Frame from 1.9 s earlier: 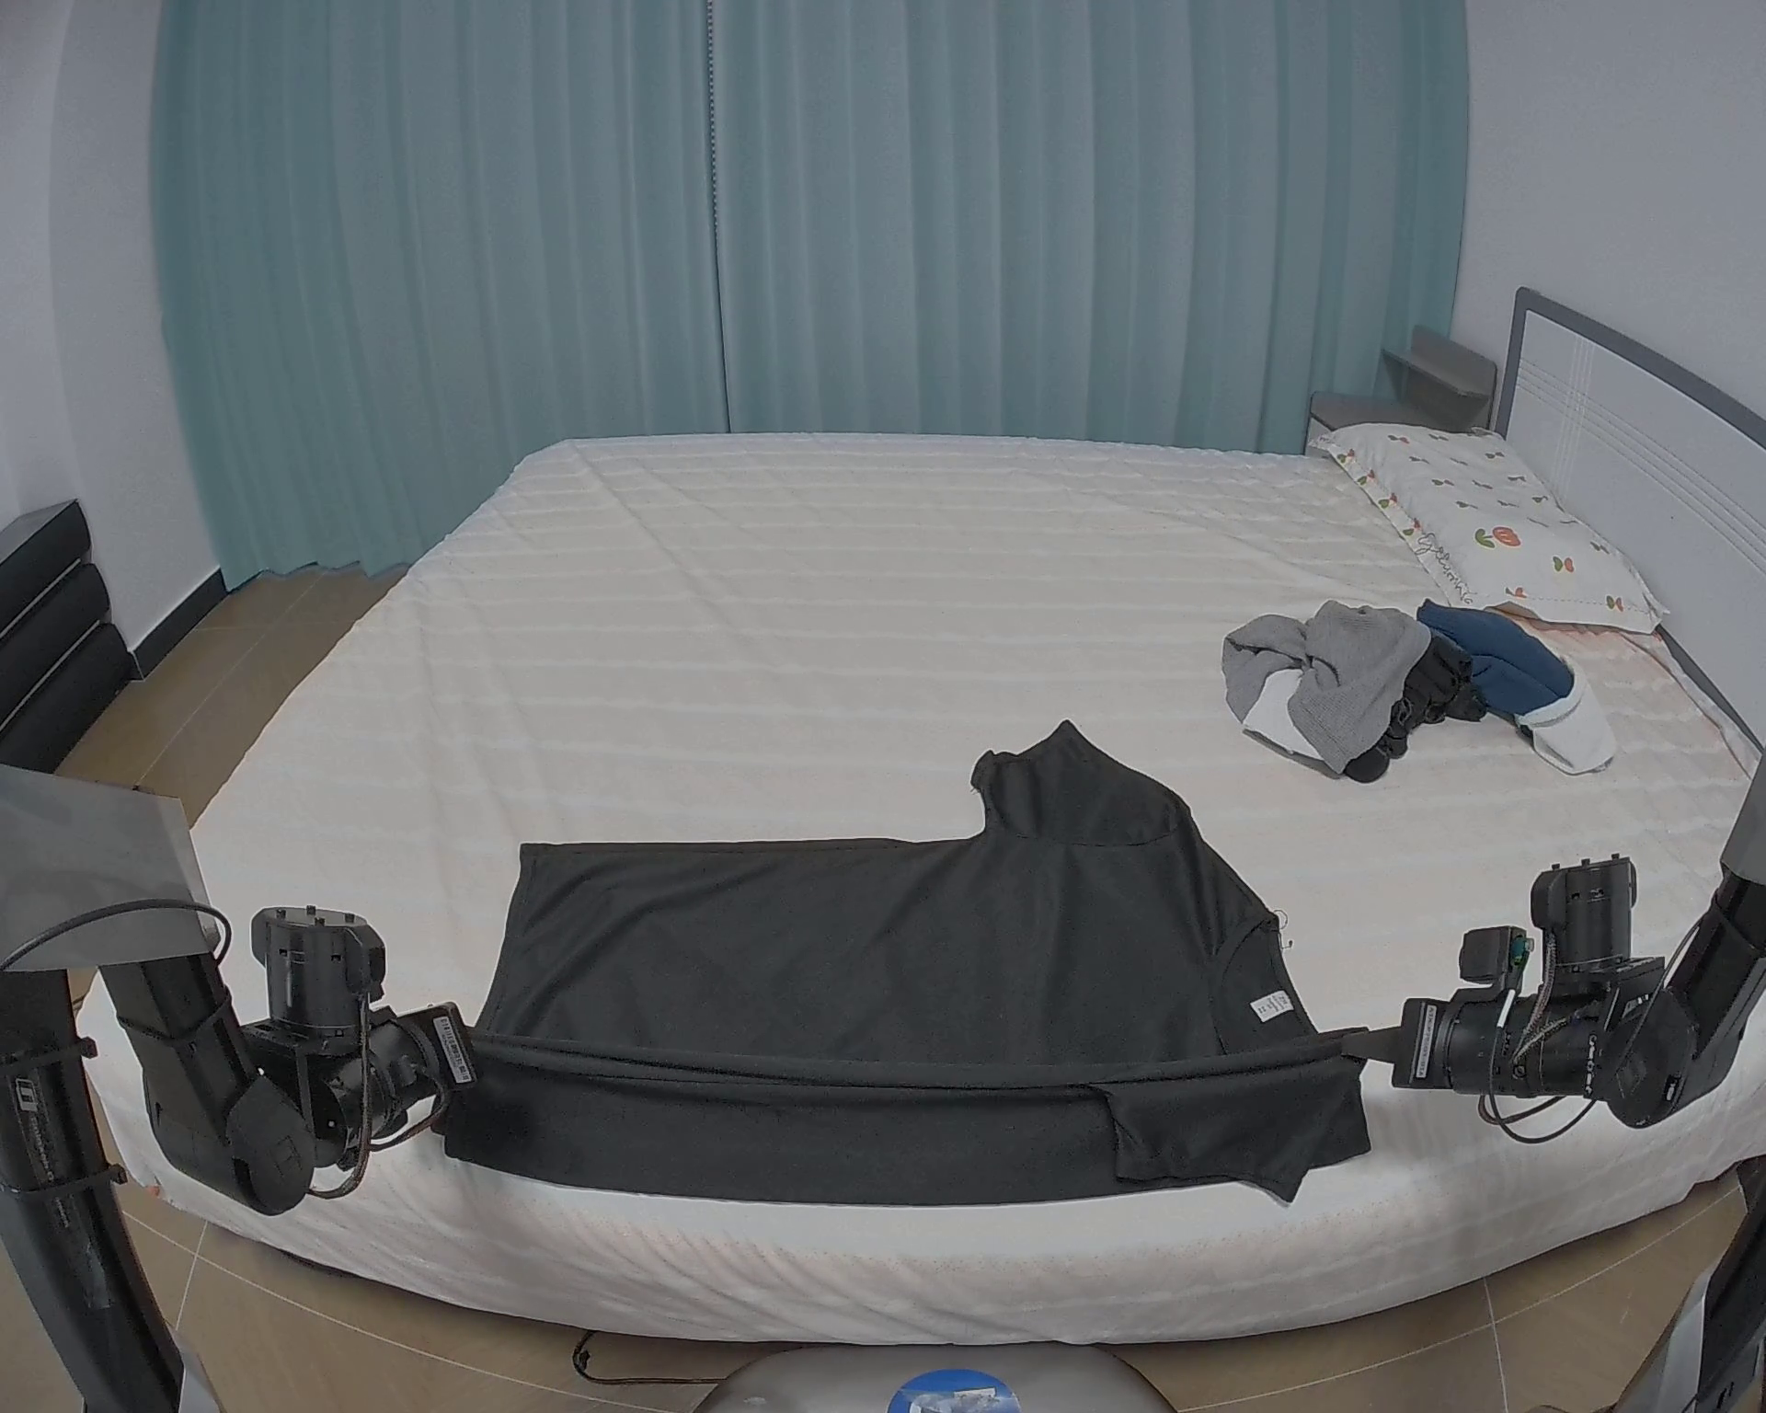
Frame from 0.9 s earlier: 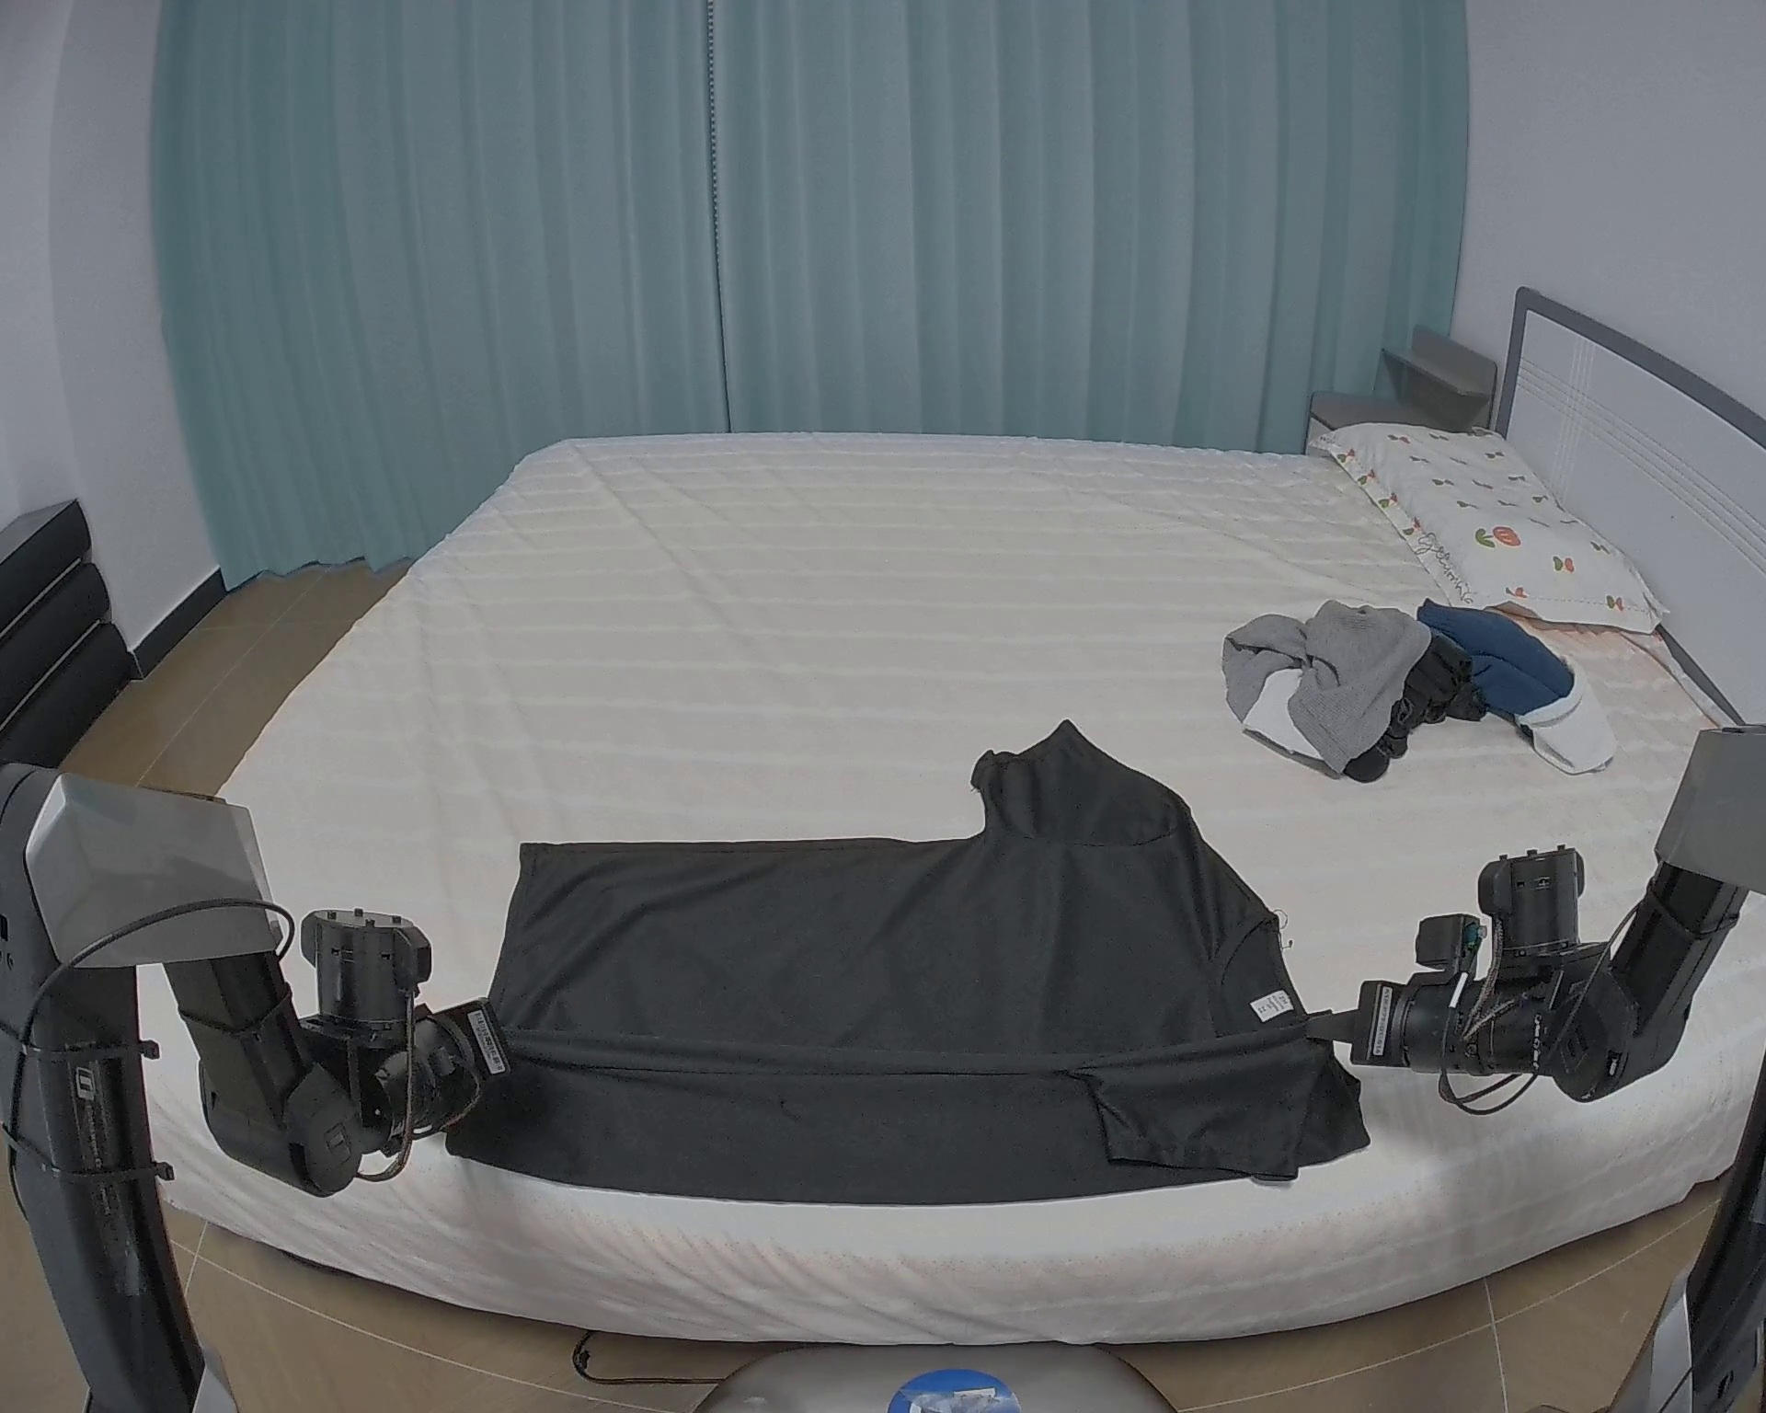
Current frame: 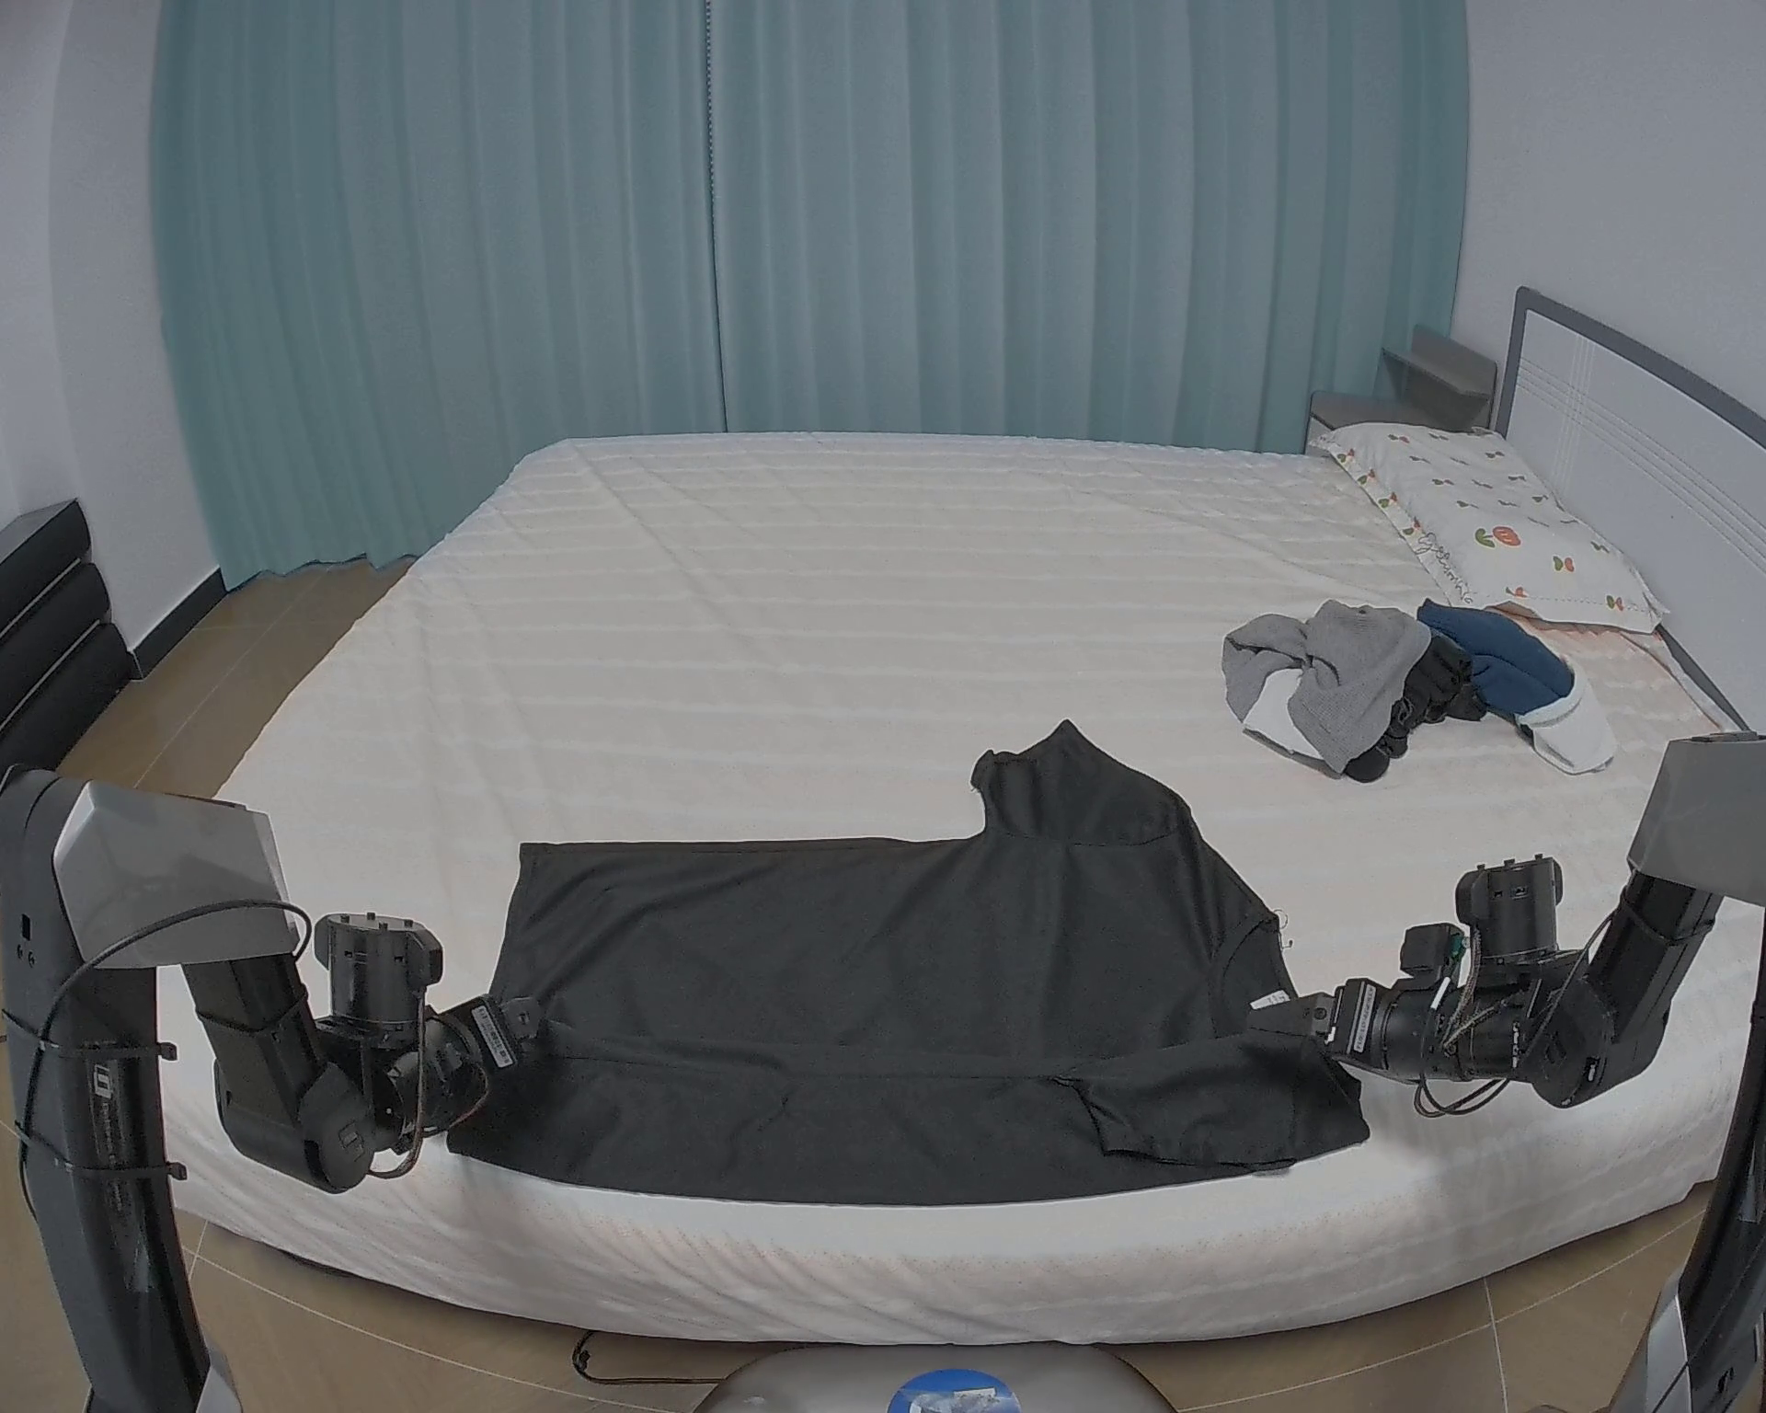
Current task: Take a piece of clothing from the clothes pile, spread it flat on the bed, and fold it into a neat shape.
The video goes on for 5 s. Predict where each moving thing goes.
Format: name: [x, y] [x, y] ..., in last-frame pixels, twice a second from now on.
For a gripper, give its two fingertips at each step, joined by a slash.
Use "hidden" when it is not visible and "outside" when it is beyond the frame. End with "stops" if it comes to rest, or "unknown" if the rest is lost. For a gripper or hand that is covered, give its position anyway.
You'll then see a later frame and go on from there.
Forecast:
black T-shirt: [922, 1005] [926, 1019] [931, 1034] [934, 1046] [935, 1055] [935, 1081] [935, 1092] [934, 1098] [933, 1104] [931, 1082] [930, 1079]
robot's left gripper: [428, 1049]/[527, 1007] [405, 1032]/[493, 969] [415, 1049]/[494, 982] [420, 1055]/[501, 989] [425, 1046]/[506, 980] [434, 1038]/[514, 971] [438, 1031]/[514, 960] [438, 1014]/[514, 942] [446, 977]/[522, 904] [464, 936]/[541, 864] [491, 912]/[570, 850]
robot's right gripper: [1256, 1006]/[1332, 1036] [1284, 969]/[1333, 1058] [1290, 960]/[1319, 1058] [1289, 967]/[1318, 1064] [1288, 968]/[1318, 1065] [1286, 968]/[1316, 1064] stops

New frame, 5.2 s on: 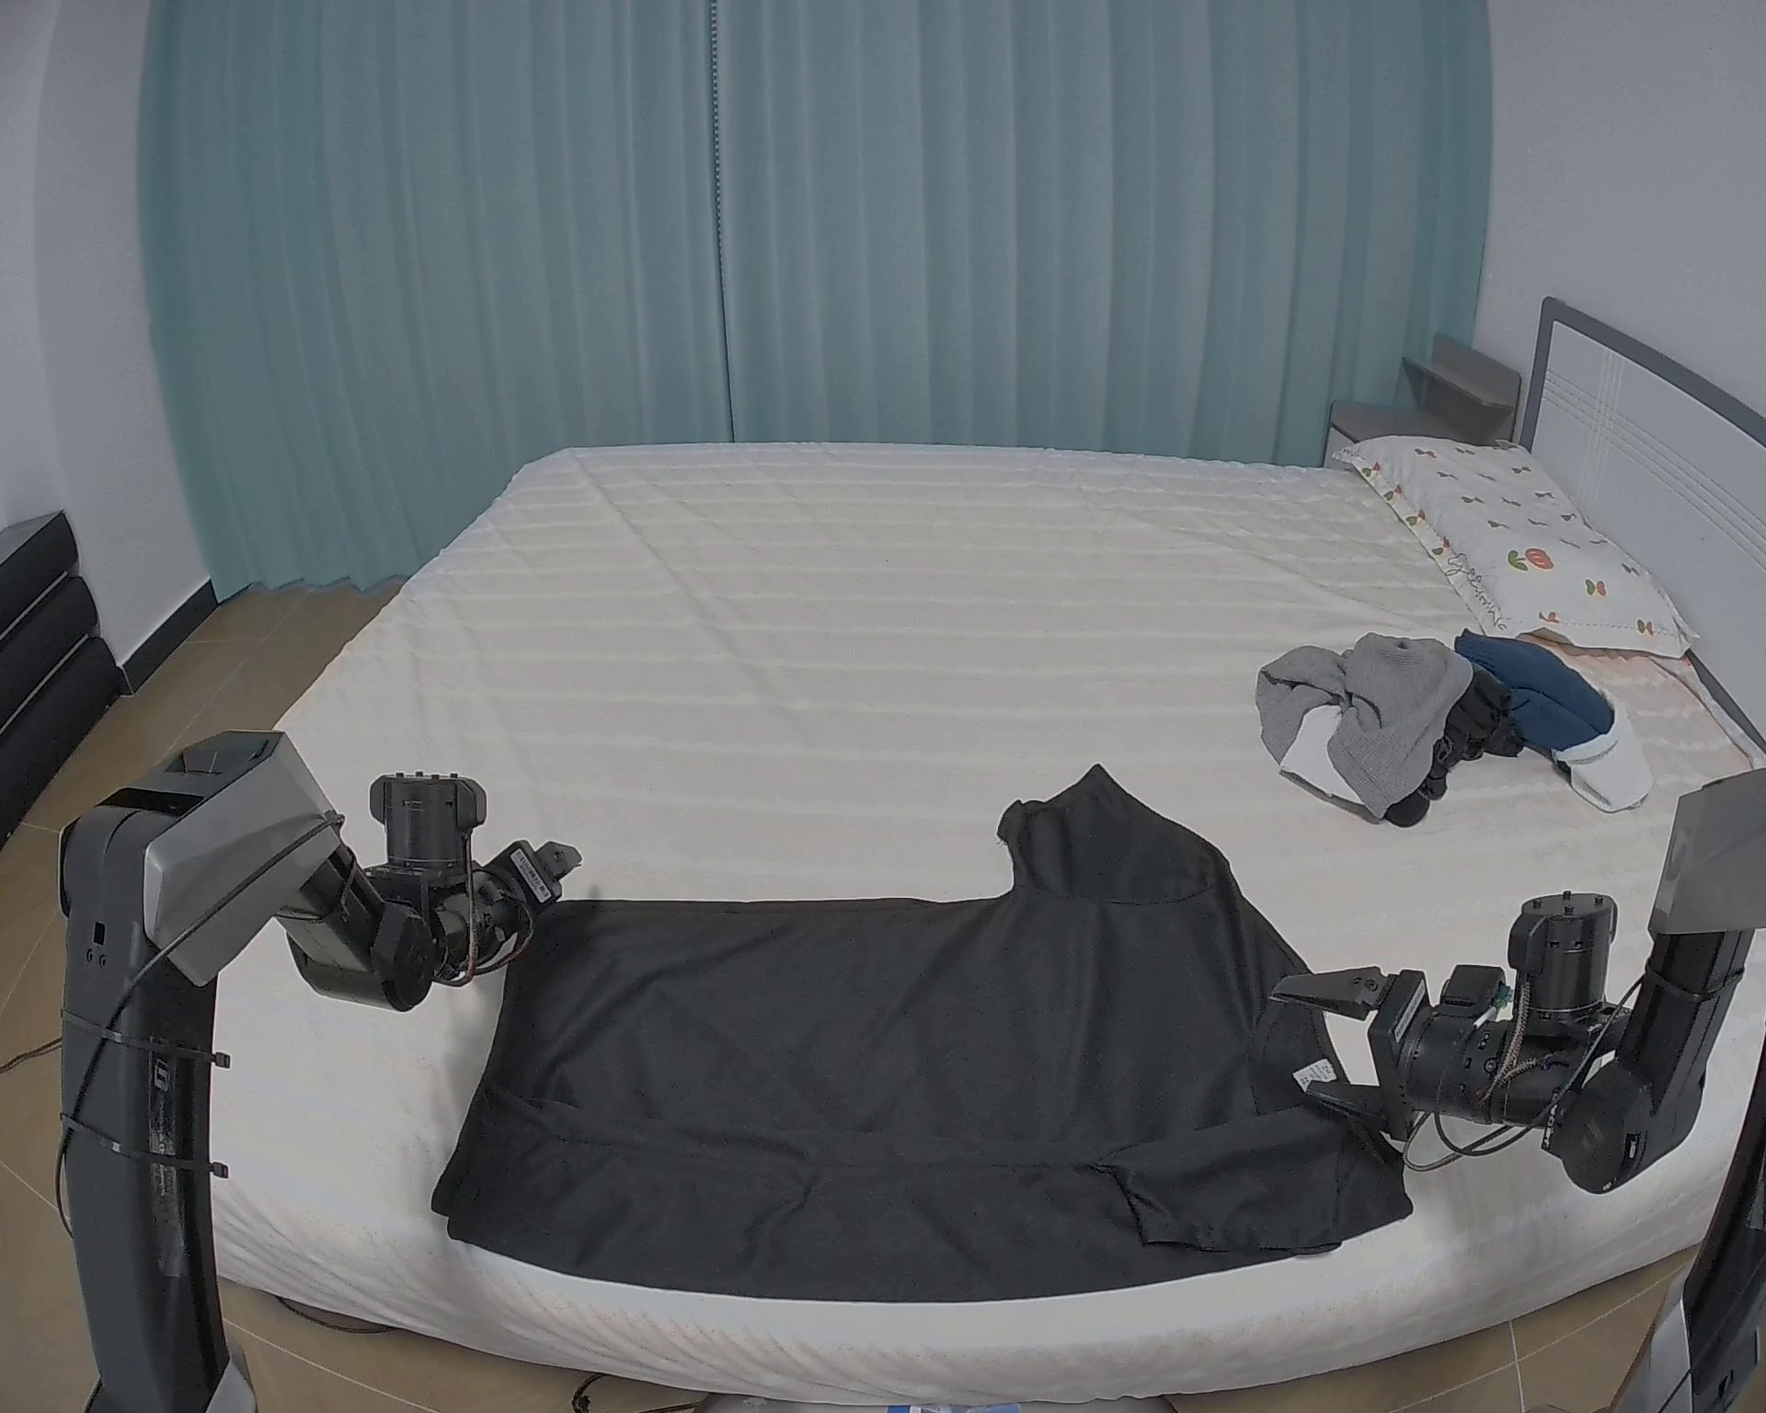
robot's left gripper: [495, 925]/[573, 864] [528, 917]/[556, 896] [518, 882]/[522, 879] [510, 885]/[514, 881] [509, 890]/[513, 887] [485, 884]/[489, 880] stops
robot's right gripper: [1283, 979]/[1314, 1074] [1281, 980]/[1313, 1073] [1286, 962]/[1319, 1053] [1267, 889]/[1315, 971] [1207, 832]/[1289, 878] [1194, 843]/[1275, 884] [1217, 881]/[1288, 932] [1274, 922]/[1278, 925] [1290, 924]/[1293, 927] [1267, 897]/[1299, 922] [1191, 807]/[1263, 859]

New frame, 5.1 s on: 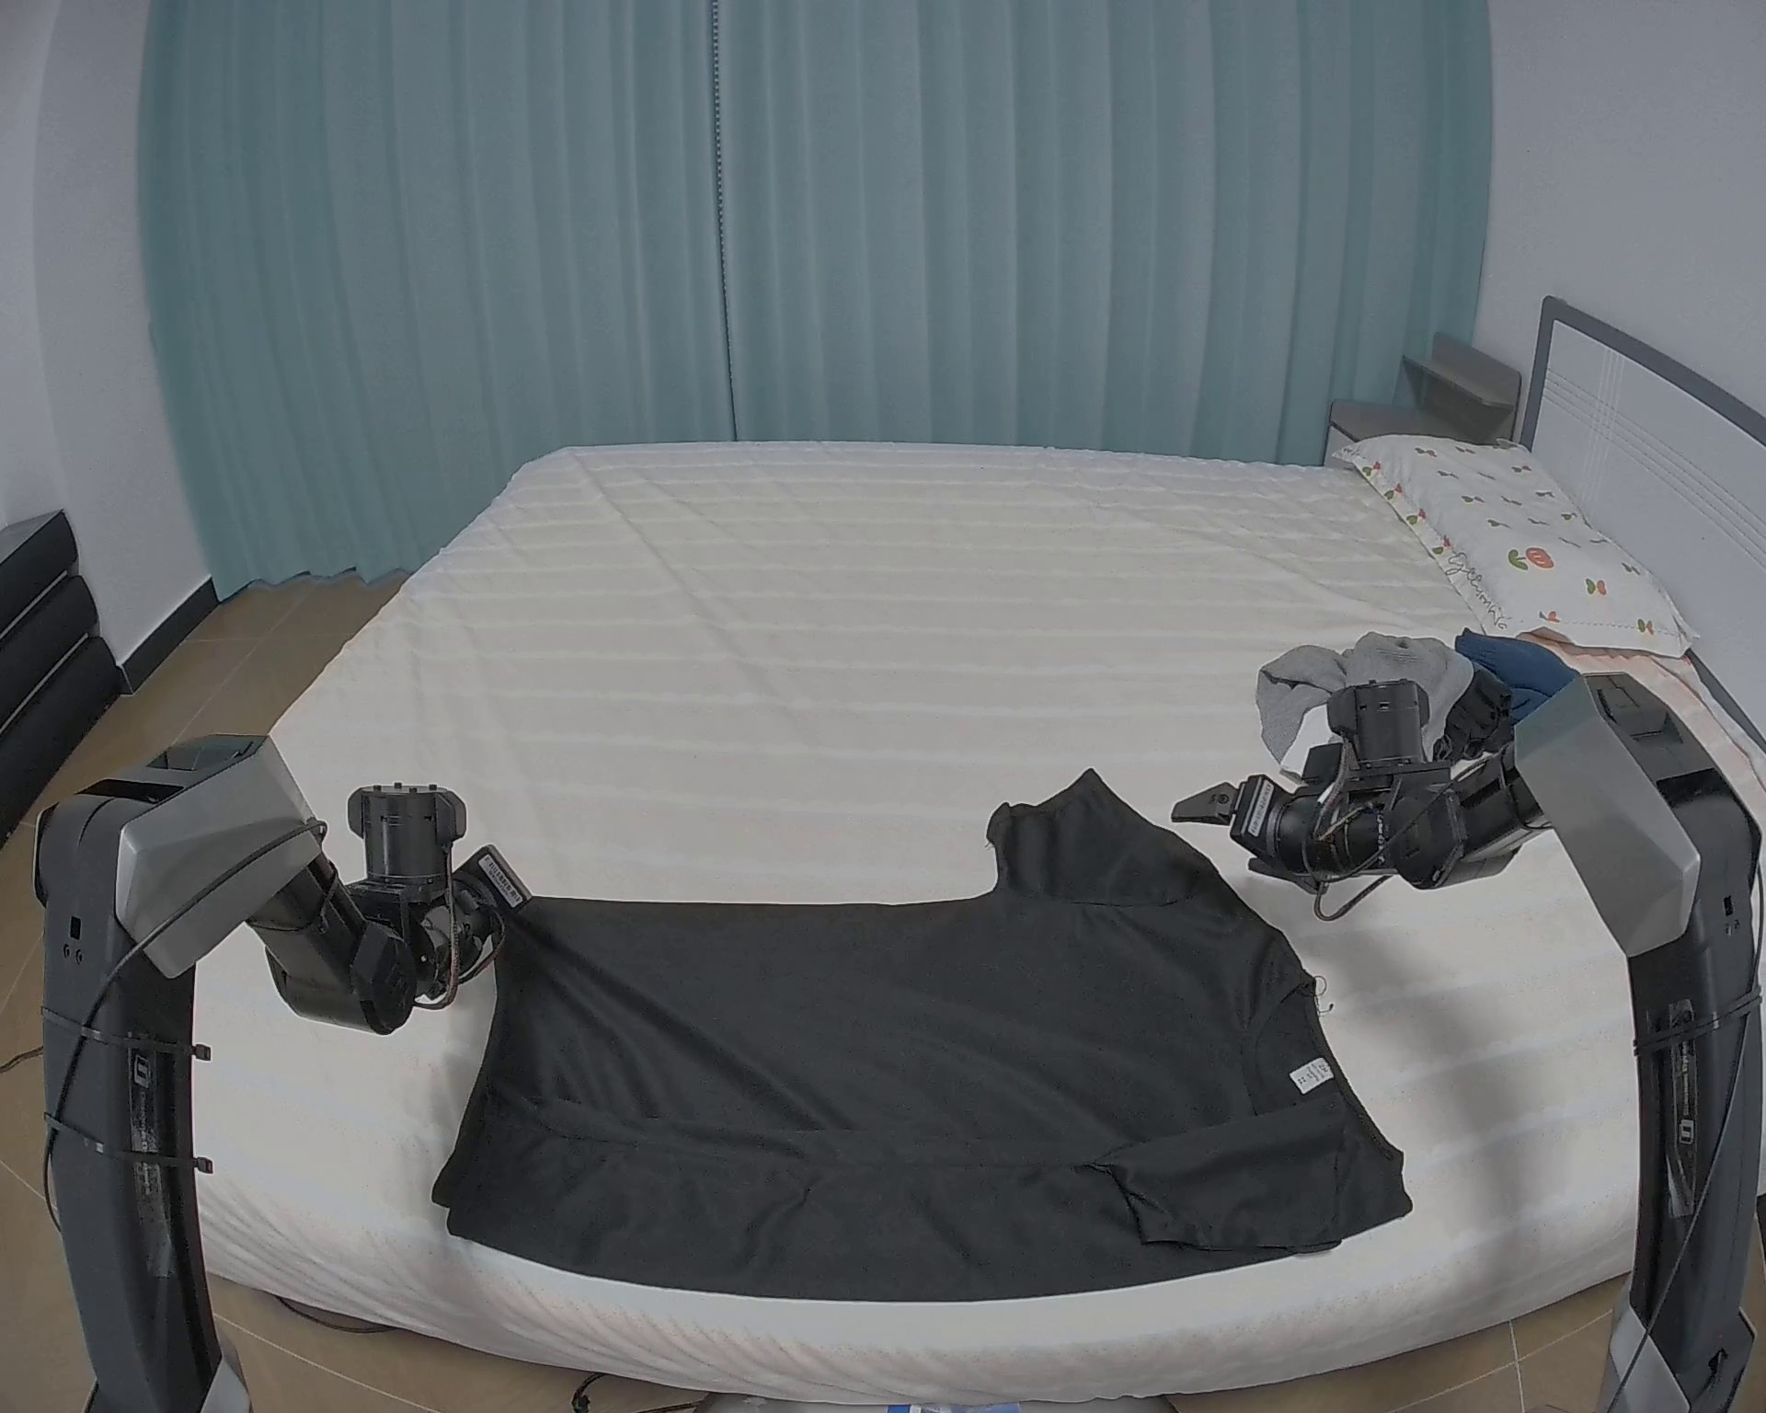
black T-shirt: [924, 1076] [924, 1076] [924, 1072] [924, 1068] [924, 1065] [924, 1076] [927, 1098] [927, 1119] [927, 1134] stops
robot's left gripper: [487, 896]/[491, 893] [487, 897]/[491, 893] [487, 896]/[491, 892] [481, 883]/[485, 880] [479, 880]/[483, 876] [479, 902]/[483, 898] [473, 927]/[478, 925] [459, 964]/[465, 963] [450, 1014]/[455, 1013] [453, 1060]/[459, 1060] [408, 1081]/[515, 1069]
robot's right gripper: [1179, 804]/[1253, 853] [1155, 830]/[1222, 868] [1204, 849]/[1208, 852] [1246, 807]/[1250, 810] [1259, 817]/[1263, 821] [1262, 847]/[1266, 851] [1279, 904]/[1283, 907] [1297, 958]/[1301, 960] [1324, 1026]/[1328, 1028] [1328, 1068]/[1332, 1069] [1292, 1039]/[1364, 1067]

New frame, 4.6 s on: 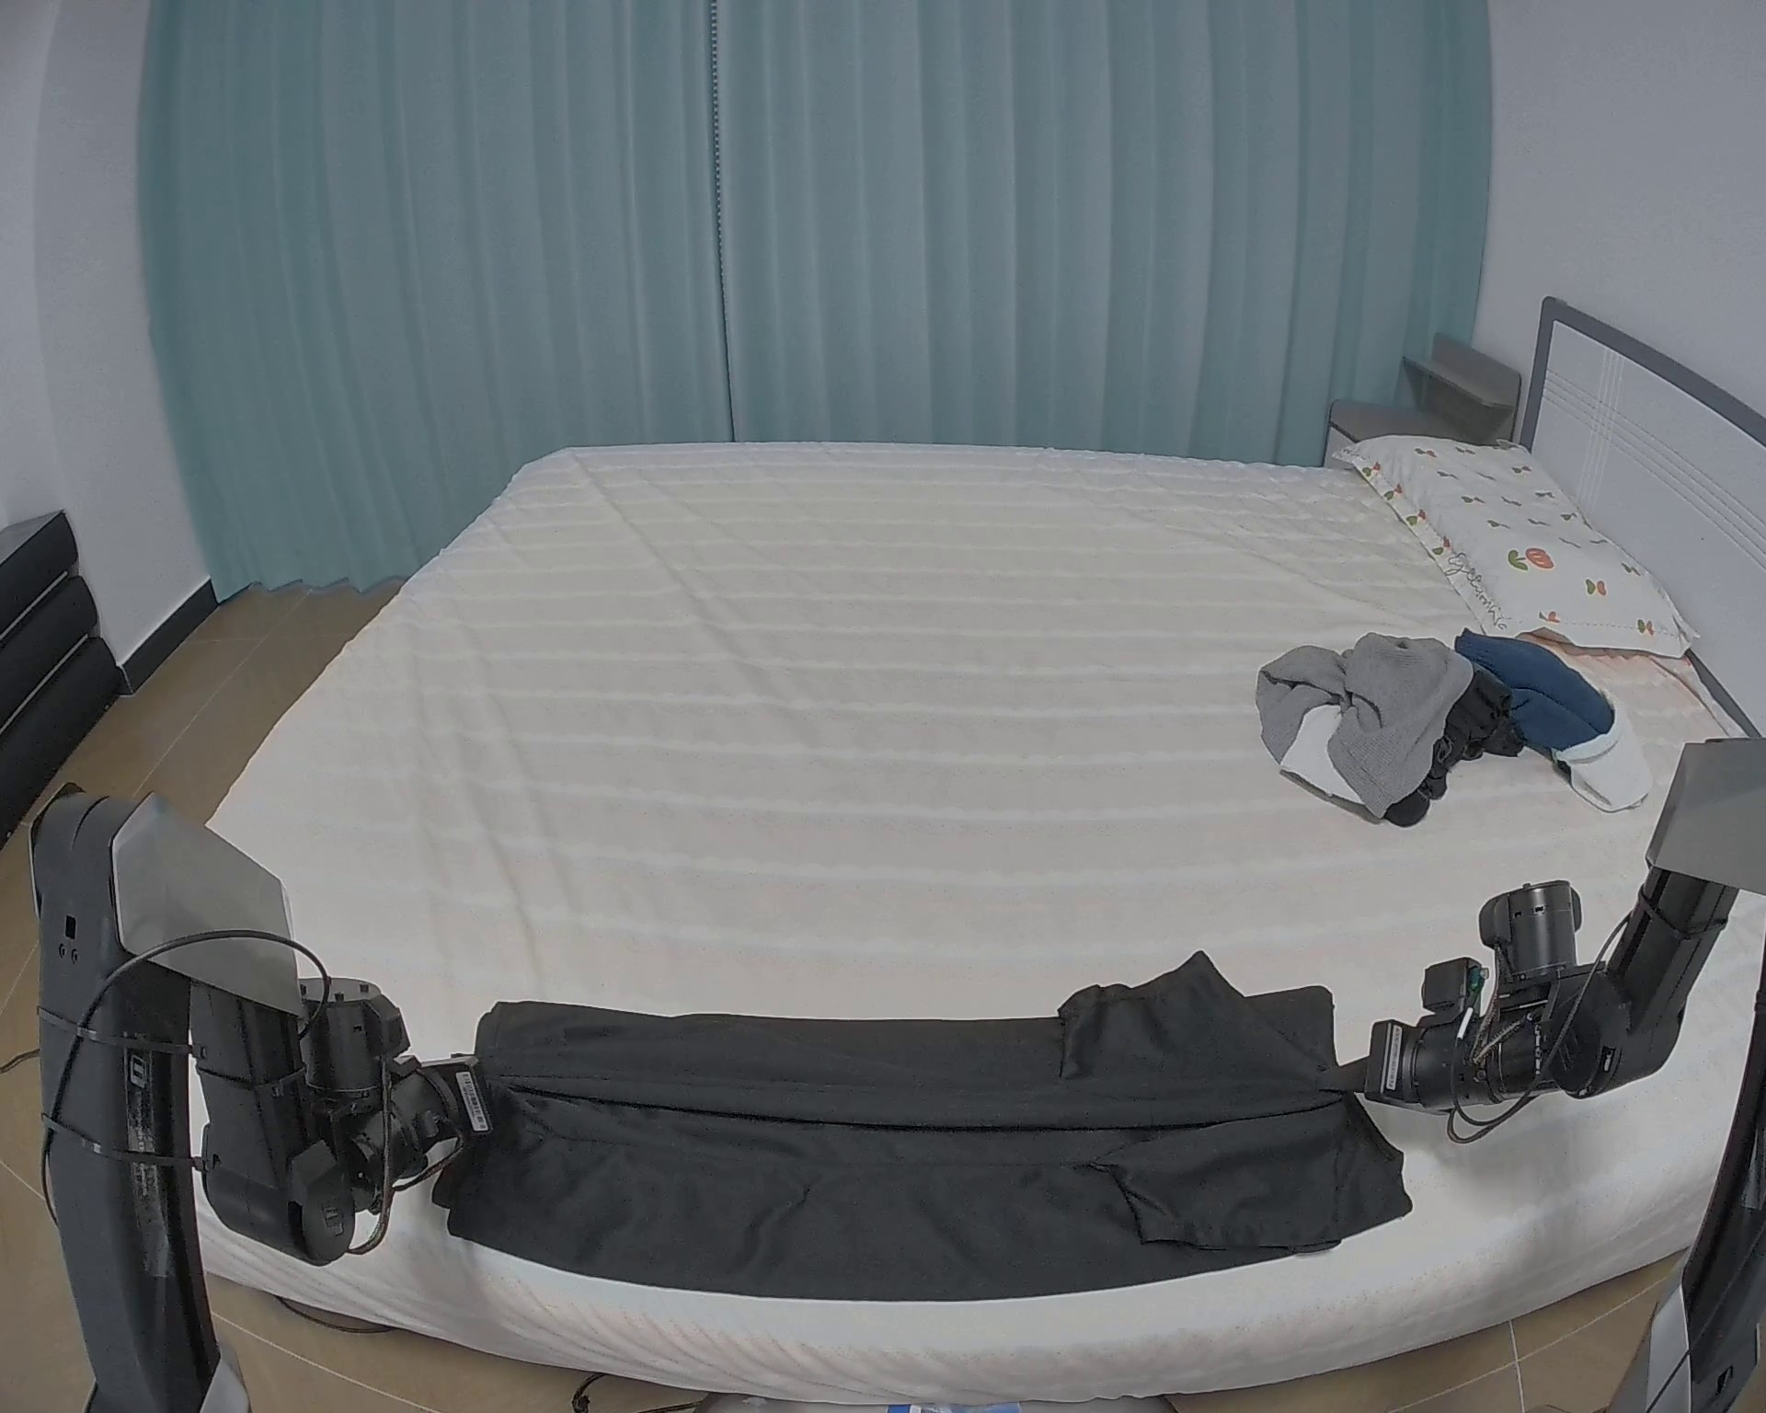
robot's left gripper: [453, 1067]/[462, 1066] [405, 1082]/[512, 1069] [374, 1029]/[475, 1005] [432, 1048]/[521, 996] [477, 1076]/[515, 1052] [472, 1072]/[477, 1069] [440, 1085]/[445, 1083] [432, 1093]/[457, 1086] [398, 1020]/[497, 981] [456, 1004]/[547, 953] [502, 997]/[508, 993]
robot's right gripper: [1326, 1069]/[1333, 1071] [1293, 1027]/[1364, 1060] [1289, 935]/[1344, 1003] [1294, 931]/[1338, 1014] [1299, 941]/[1343, 1025] [1303, 942]/[1346, 1025] [1300, 946]/[1345, 1030] stops

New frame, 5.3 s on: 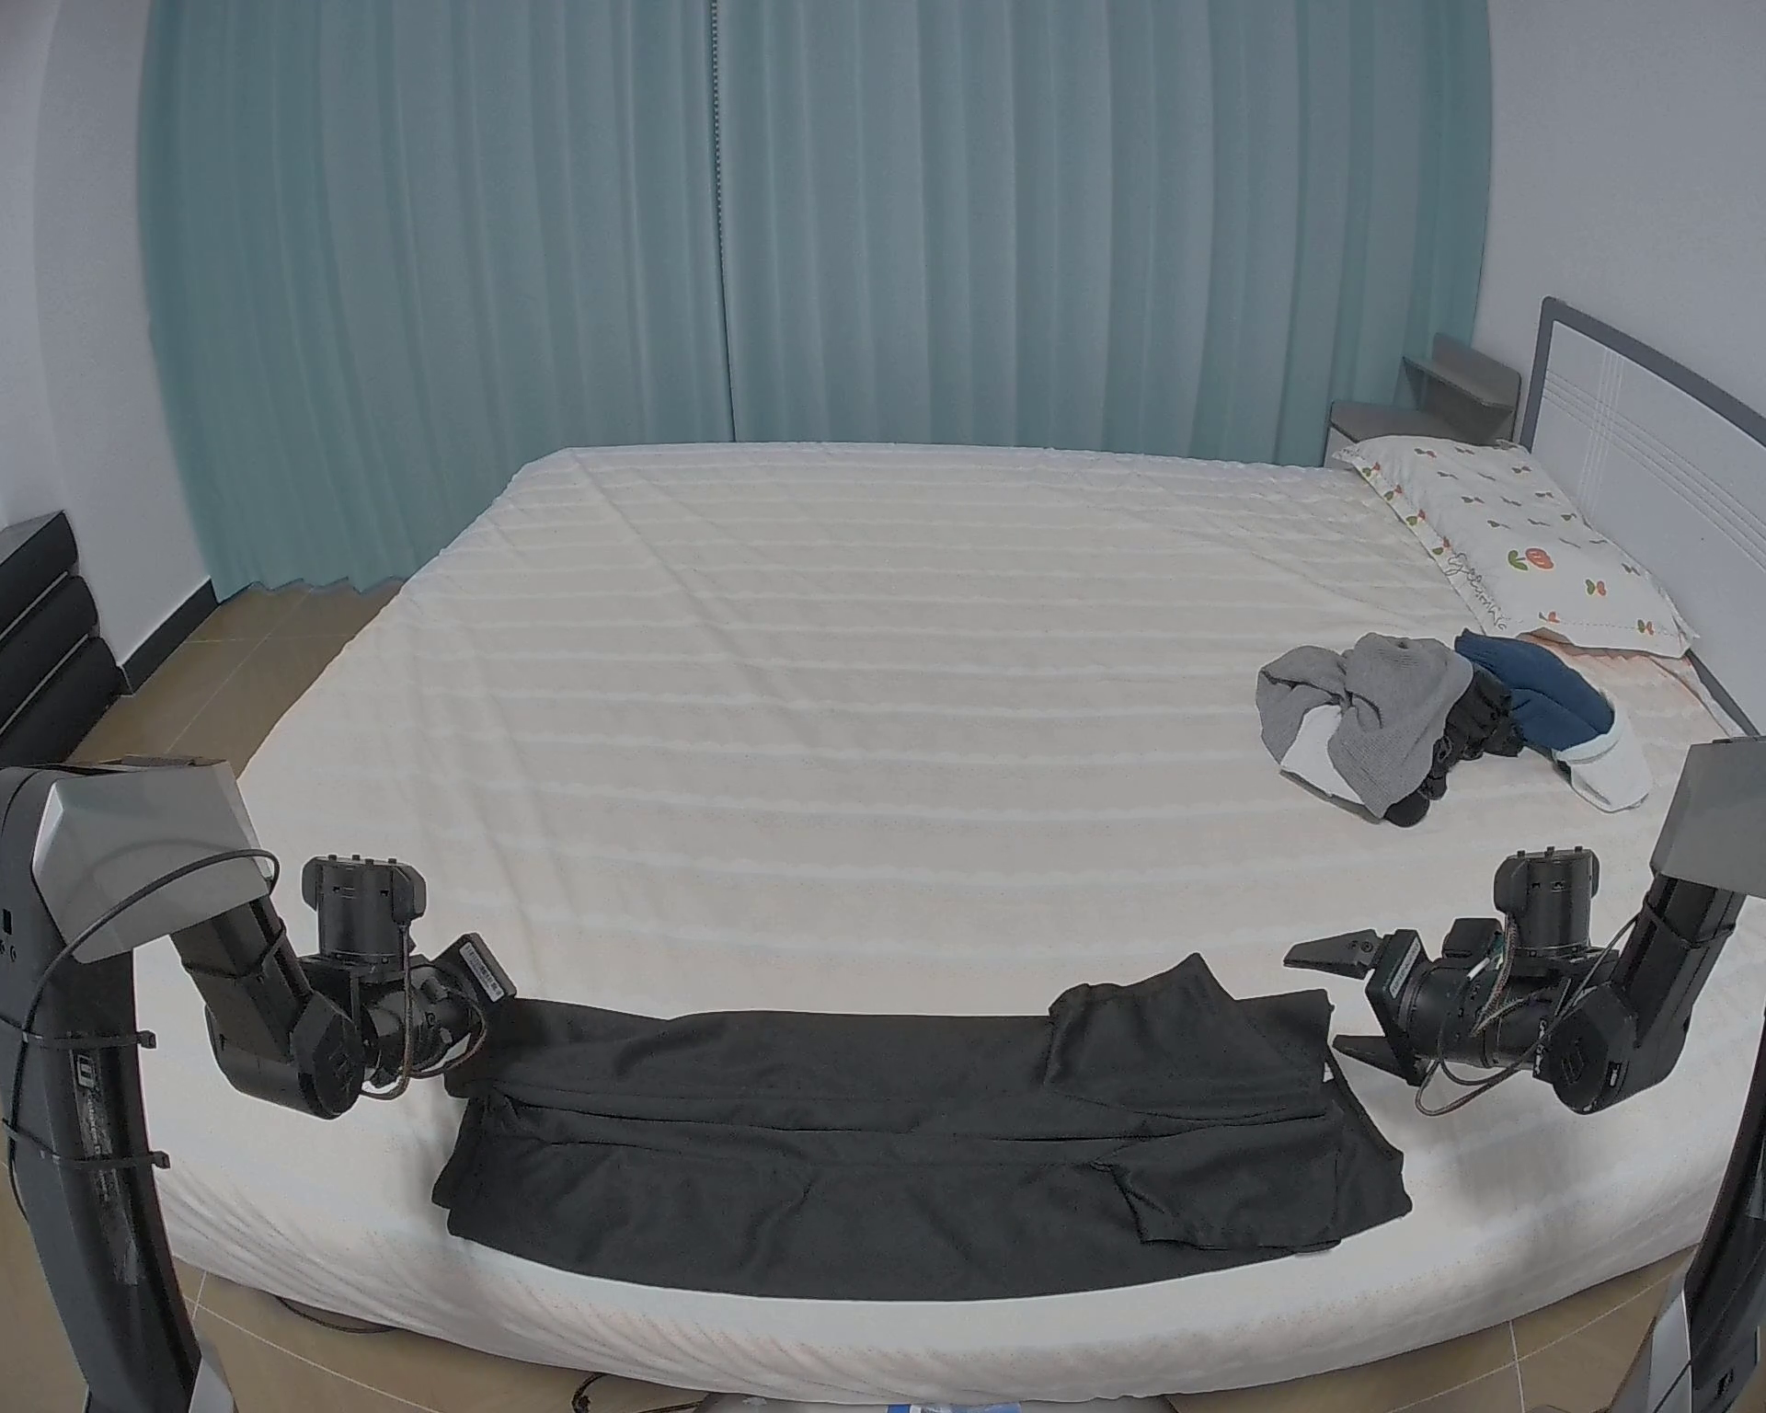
robot's left gripper: [489, 988]/[494, 985] [461, 961]/[465, 956] [481, 971]/[505, 946] [482, 1015]/[563, 954] [512, 1014]/[518, 1009] [491, 994]/[496, 989] [491, 996]/[497, 991] [491, 996]/[496, 991] [484, 1011]/[508, 990] [450, 1027]/[523, 955] [441, 1023]/[513, 950]
robot's right gripper: [1295, 944]/[1341, 1027] [1297, 915]/[1347, 998] [1285, 929]/[1336, 1010] [1284, 931]/[1335, 1011] [1289, 925]/[1340, 1005] [1279, 913]/[1332, 992] [1275, 931]/[1320, 996] [1309, 943]/[1312, 948] [1306, 917]/[1330, 955] [1270, 918]/[1332, 982] [1214, 1003]/[1290, 1032]

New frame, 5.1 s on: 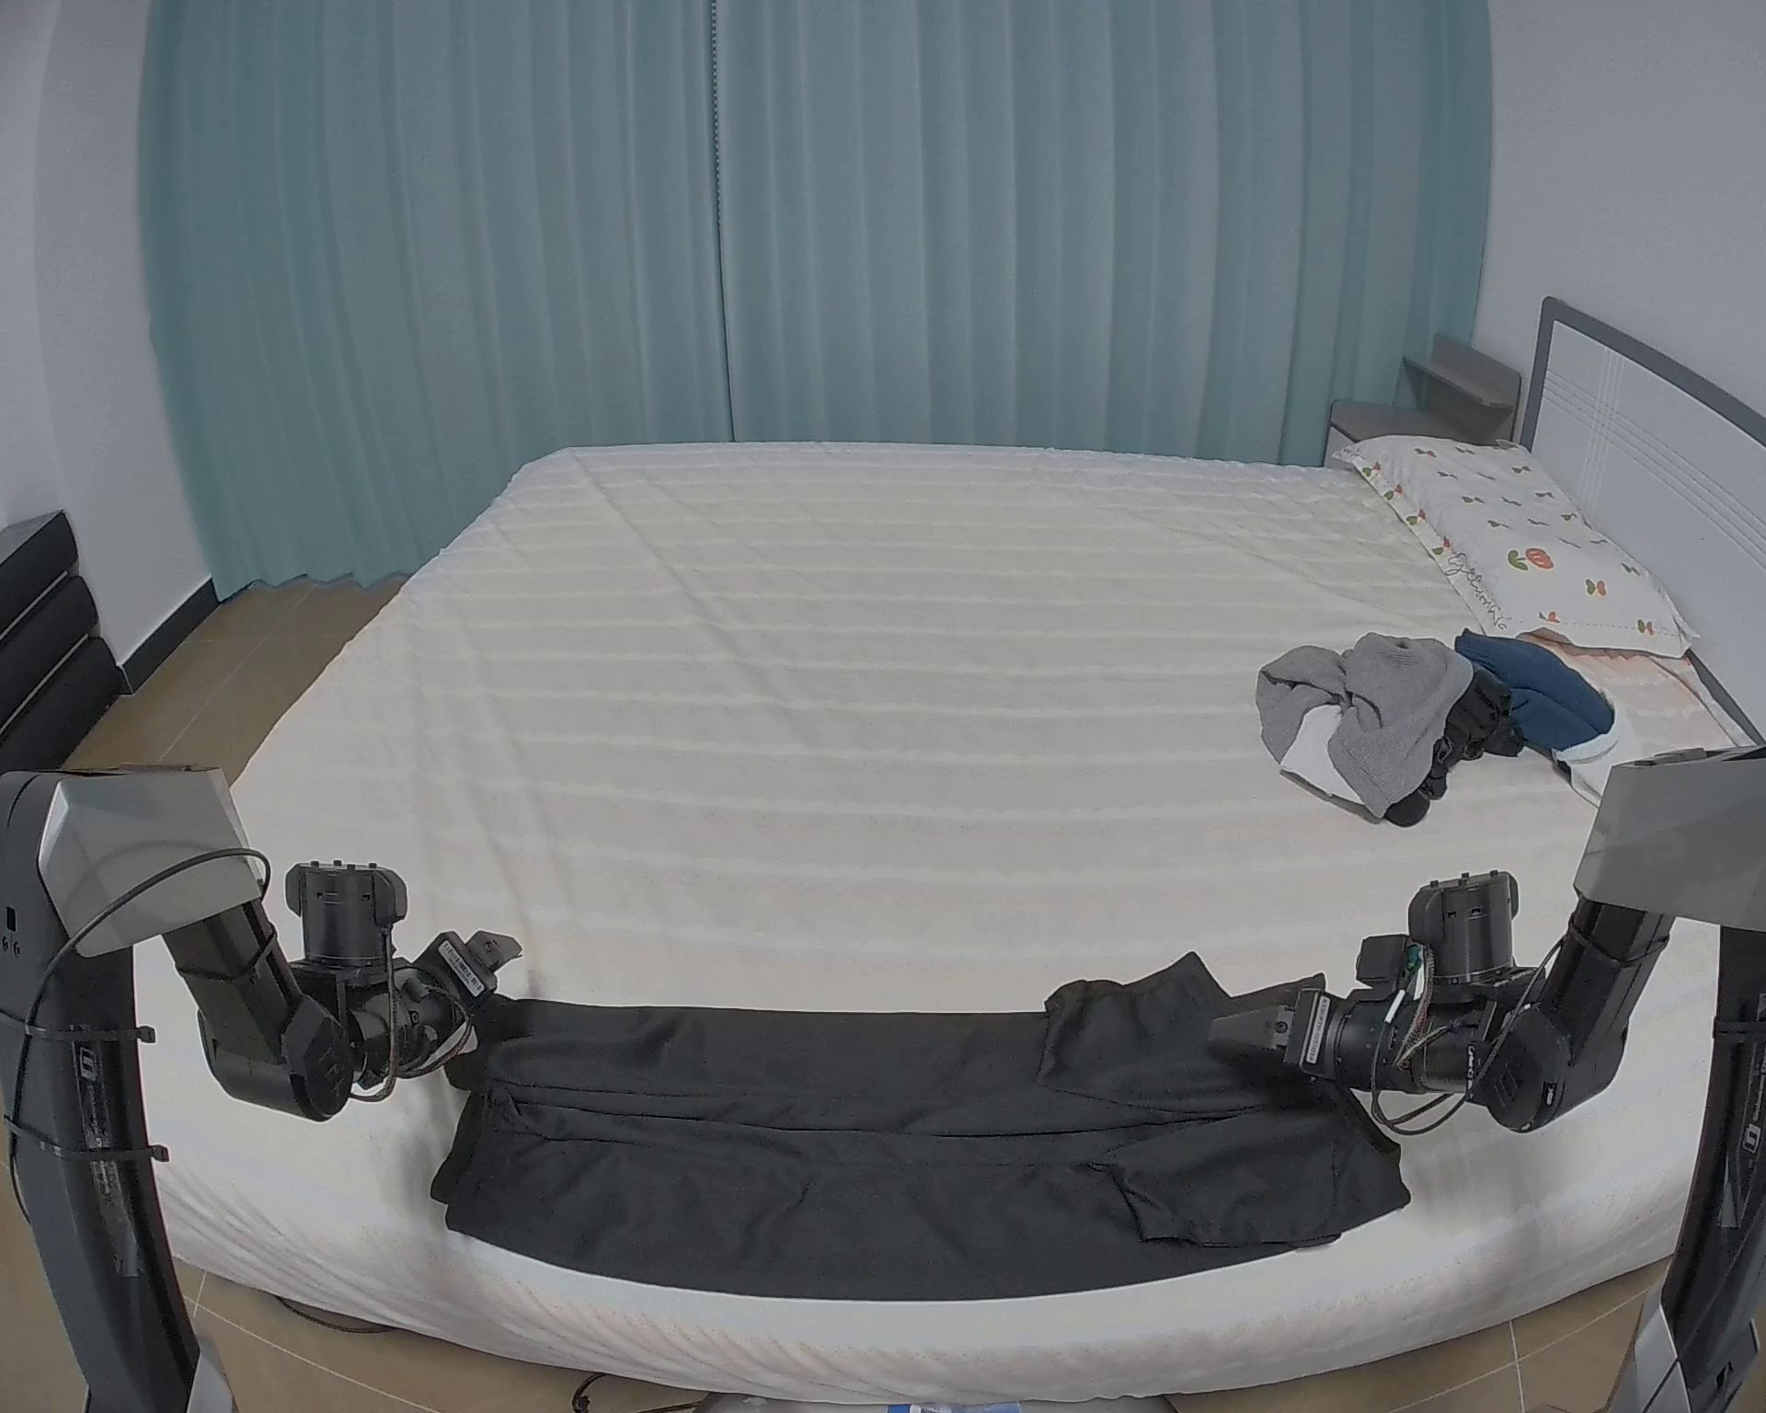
robot's left gripper: [441, 1023]/[513, 950] [435, 1018]/[508, 946] [422, 1052]/[505, 986] [443, 1093]/[524, 1019] [500, 1067]/[518, 1050] [487, 1033]/[492, 1029] [481, 990]/[484, 985] [477, 969]/[481, 963] stops
robot's right gripper: [1223, 1016]/[1284, 1036] [1297, 1062]/[1301, 1062] [1313, 1062]/[1317, 1063] [1303, 1066]/[1307, 1067] [1302, 1048]/[1306, 1049] [1292, 1047]/[1309, 1055] [1286, 971]/[1350, 1046] [1224, 990]/[1295, 1076] [1198, 1034]/[1273, 1118] [1208, 1047]/[1285, 1128] [1212, 1042]/[1273, 1107]

